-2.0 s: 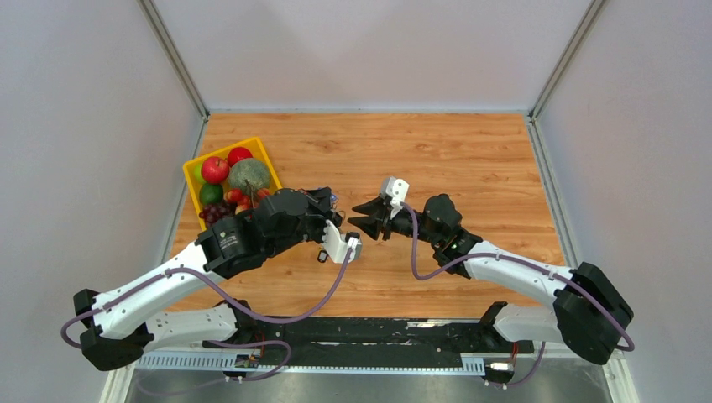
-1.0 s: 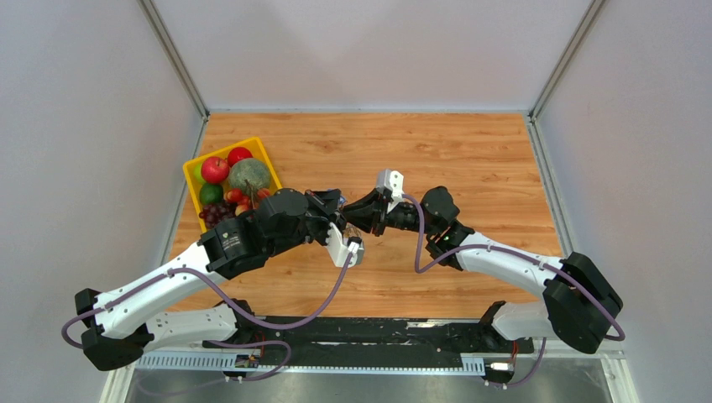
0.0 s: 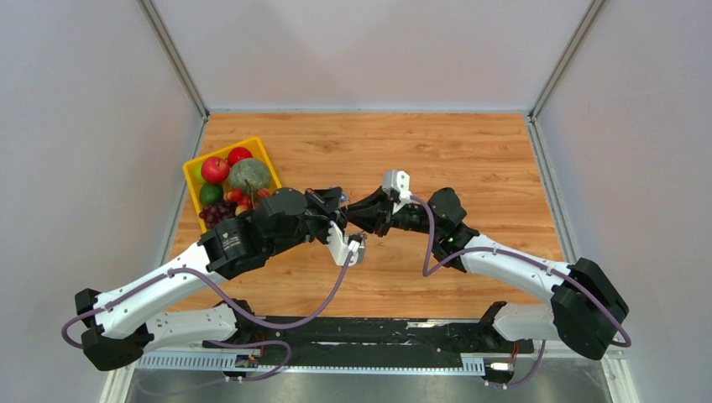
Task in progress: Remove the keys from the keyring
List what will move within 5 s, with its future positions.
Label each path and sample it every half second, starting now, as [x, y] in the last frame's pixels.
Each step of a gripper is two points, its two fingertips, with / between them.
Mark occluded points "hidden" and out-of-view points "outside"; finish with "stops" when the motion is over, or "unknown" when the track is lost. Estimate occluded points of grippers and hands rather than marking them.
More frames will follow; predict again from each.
robot's right gripper: [339, 213]/[339, 209] [340, 218]/[341, 211] [341, 227]/[343, 212] [345, 237]/[345, 223] [344, 230]/[345, 216] [344, 223]/[346, 212] [343, 219]/[345, 209] [342, 219]/[344, 210] [342, 217]/[343, 215] [341, 223]/[342, 212] [341, 224]/[342, 215]

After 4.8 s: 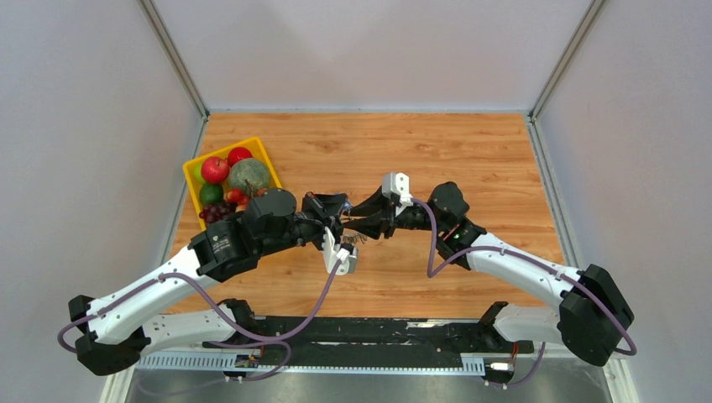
large metal keyring with keys: [353, 228] [353, 230] [354, 230] [354, 229] [355, 227] [359, 230] [364, 232] [367, 225] [365, 225] [364, 232] [364, 236]
key with blue tag: [346, 206] [347, 207] [347, 207] [347, 207] [346, 208] [347, 209] [354, 206] [360, 202] [362, 202] [363, 206] [364, 208]
robot's left gripper: [347, 199]/[347, 199] [347, 200]/[347, 200] [347, 200]/[347, 200] [346, 200]/[346, 200] [346, 201]/[346, 201] [345, 206]/[345, 206] [355, 203]/[355, 203] [362, 200]/[362, 200] [366, 203]/[366, 203] [368, 206]/[368, 206] [369, 209]/[369, 209]
robot's right gripper: [342, 223]/[343, 212] [341, 223]/[341, 219] [341, 227]/[341, 220] [340, 226]/[340, 222] [341, 222]/[341, 220] [345, 216]/[346, 214] [352, 214]/[352, 213] [357, 212]/[358, 211] [357, 221]/[360, 214] [359, 230]/[362, 216] [360, 228]/[362, 217]

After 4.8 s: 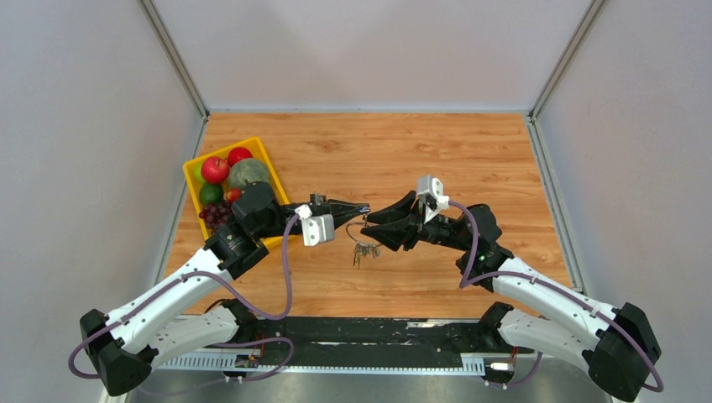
large metal keyring with keys: [364, 236] [364, 235] [364, 232] [366, 226] [364, 225] [368, 222] [375, 218] [393, 207] [398, 209] [403, 210] [415, 204]
key with blue tag: [364, 208] [364, 208] [362, 207] [358, 204] [356, 204] [357, 206] [355, 206] [348, 202] [331, 214] [323, 227] [324, 226]
robot's left gripper: [369, 208]/[369, 208] [369, 209]/[369, 209] [369, 209]/[369, 209] [363, 203]/[363, 203] [357, 201]/[357, 201] [357, 205]/[357, 205] [360, 213]/[360, 213] [363, 223]/[363, 223] [330, 206]/[331, 207] [311, 203]/[337, 211] [305, 210]/[331, 219]
robot's right gripper: [361, 229]/[363, 217] [360, 225]/[361, 218] [360, 223]/[361, 220] [361, 214]/[361, 214] [360, 210]/[360, 210] [362, 208]/[362, 208] [364, 207]/[365, 207] [385, 194]/[385, 194] [408, 190]/[409, 190] [394, 197]/[395, 197] [393, 179]/[393, 179]

